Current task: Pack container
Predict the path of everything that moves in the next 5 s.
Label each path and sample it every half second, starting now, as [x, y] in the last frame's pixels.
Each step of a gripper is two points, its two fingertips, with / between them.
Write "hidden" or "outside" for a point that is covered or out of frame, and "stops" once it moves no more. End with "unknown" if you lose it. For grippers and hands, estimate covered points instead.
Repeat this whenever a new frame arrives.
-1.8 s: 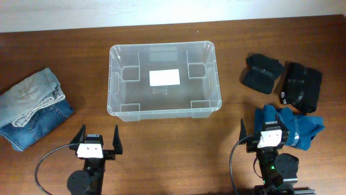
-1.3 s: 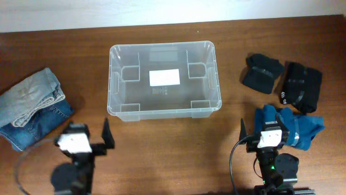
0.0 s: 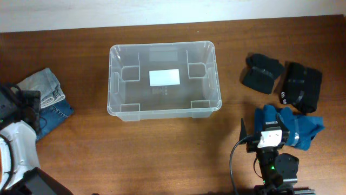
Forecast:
folded light blue jeans: [29, 97] [29, 96] [27, 92] [26, 92] [26, 92] [25, 89] [26, 87] [28, 81] [53, 50] [103, 36] [146, 44]
left gripper: [31, 95]/[34, 107] [36, 96]/[37, 107] [37, 90]/[37, 102] [31, 90]/[32, 101] [26, 91]/[28, 100] [21, 93]/[24, 100] [19, 88]/[21, 95] [14, 74]/[16, 82] [31, 34]/[35, 44] [87, 12]/[91, 23] [135, 18]/[140, 28]

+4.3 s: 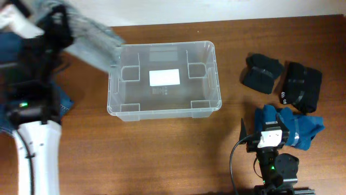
folded light blue jeans: [76, 31] [143, 43] [151, 44] [157, 49] [159, 58] [158, 63] [157, 67] [157, 67] [157, 67] [157, 70] [157, 73]
left gripper: [58, 10]/[62, 22] [130, 15]/[135, 26] [143, 22]/[147, 31] [153, 32]/[157, 40] [156, 40]/[161, 47] [152, 41]/[159, 46] [147, 42]/[158, 44] [144, 36]/[154, 38] [147, 38]/[157, 40] [145, 50]/[154, 53] [143, 63]/[150, 66]

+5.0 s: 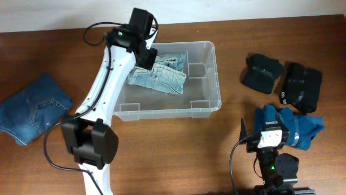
folded light blue jeans: [157, 73] [156, 70] [156, 70] [156, 73] [156, 76] [155, 79] [152, 86] [151, 89] stops
left gripper: [143, 63]/[150, 66] [142, 51]/[152, 54] [149, 58]/[158, 61] [152, 64]/[161, 68] [155, 70]/[164, 74] [152, 70]/[161, 73] [146, 76]/[156, 79] [106, 81]/[116, 79] [42, 82]/[55, 73] [49, 103]/[58, 87] [52, 111]/[58, 92]

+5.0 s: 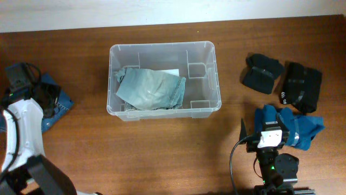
folded dark blue jeans: [34, 110] [34, 110] [34, 109] [33, 107] [32, 107] [28, 108] [30, 106] [31, 95] [38, 62] [81, 35] [149, 44]
left gripper: [51, 111]/[57, 92] [37, 120]/[38, 102] [44, 125]/[45, 109] [45, 123]/[47, 108] [39, 119]/[40, 108] [30, 121]/[31, 115] [31, 119]/[30, 113] [25, 105]/[21, 98] [32, 71]/[27, 61] [81, 37]/[77, 25] [143, 43]/[140, 33]

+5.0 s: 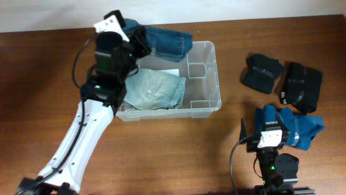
folded dark blue jeans: [149, 42] [152, 64] [147, 87] stops
taped blue garment bundle: [288, 127] [288, 127] [288, 127] [288, 127] [288, 127] [288, 127] [288, 127] [287, 127] [287, 127] [285, 125] [270, 77]
left gripper: [143, 41]/[139, 31] [147, 62]/[142, 52] [149, 69]/[157, 52] [142, 88]/[144, 73] [145, 89]/[148, 74] [145, 67]/[146, 49] [135, 44]/[133, 22] [121, 42]/[118, 19] stops
right gripper: [242, 119]/[277, 114] [242, 119]/[277, 114] [242, 119]/[277, 114] [242, 119]/[277, 114] [242, 119]/[277, 114] [242, 119]/[278, 114] [249, 110]/[284, 105] [269, 106]/[293, 98] [294, 131]/[295, 115] [289, 131]/[290, 120] [278, 88]/[279, 78]

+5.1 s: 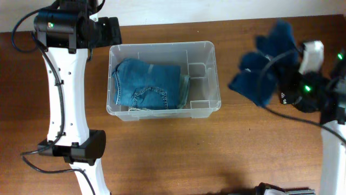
taped blue garment bundle: [266, 65] [192, 67] [192, 79] stops
large black garment bundle with white logo: [302, 87] [302, 87] [302, 87] [302, 87] [301, 87] [301, 87] [278, 73] [219, 40] [190, 73] [191, 76] [193, 78]
small black garment bundle: [263, 73] [263, 73] [263, 73] [263, 73] [263, 73] [263, 73] [259, 73] [254, 74] stops
right gripper: [276, 77]/[277, 67] [198, 73]/[197, 64] [196, 82]/[191, 68] [275, 64]/[275, 49] [298, 74]/[299, 60] [307, 91]/[307, 78] [287, 78]/[286, 69] [230, 50]/[229, 41] [202, 76]/[199, 66] [241, 66]/[234, 57] [269, 68]/[258, 56]

